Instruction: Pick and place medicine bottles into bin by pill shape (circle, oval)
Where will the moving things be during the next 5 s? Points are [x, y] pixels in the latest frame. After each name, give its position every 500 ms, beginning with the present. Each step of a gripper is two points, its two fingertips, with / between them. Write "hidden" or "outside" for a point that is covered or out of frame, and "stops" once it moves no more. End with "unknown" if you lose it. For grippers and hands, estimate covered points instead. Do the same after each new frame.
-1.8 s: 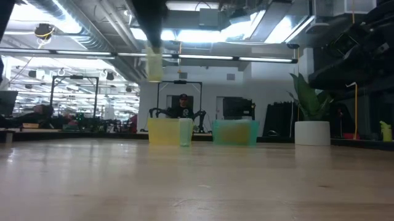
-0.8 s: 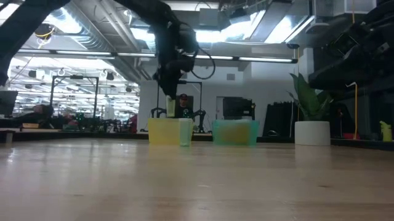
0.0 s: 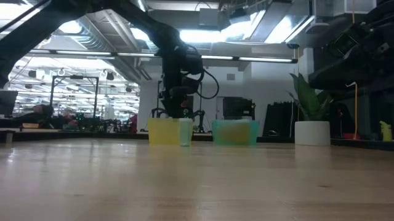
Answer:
translucent green medicine bottle: [185, 133] [185, 133] [185, 133] [185, 133] [185, 133] [185, 133] [187, 133] [190, 133] [192, 132] [189, 112] [179, 98]
robot's left gripper: [173, 121]/[175, 122] [173, 122]/[176, 122] [174, 122]/[177, 122] [178, 102]/[181, 102] [166, 92]/[166, 93] [166, 121]/[165, 121] [179, 130]/[179, 131] [191, 128]/[192, 129] [196, 126]/[197, 127] [195, 122]/[196, 123] [177, 82]/[178, 82]

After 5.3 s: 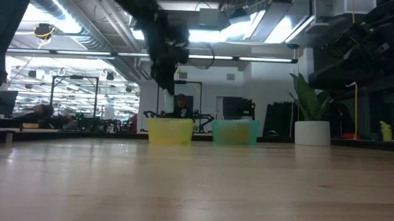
robot's left gripper: [171, 96]/[173, 95] [163, 120]/[165, 120] [159, 123]/[161, 123] [159, 123]/[161, 123] [166, 112]/[169, 112] [163, 91]/[166, 88] [141, 79]/[143, 76] [126, 81]/[126, 77] [119, 86]/[119, 82] [114, 98]/[115, 96] [114, 98]/[115, 96]

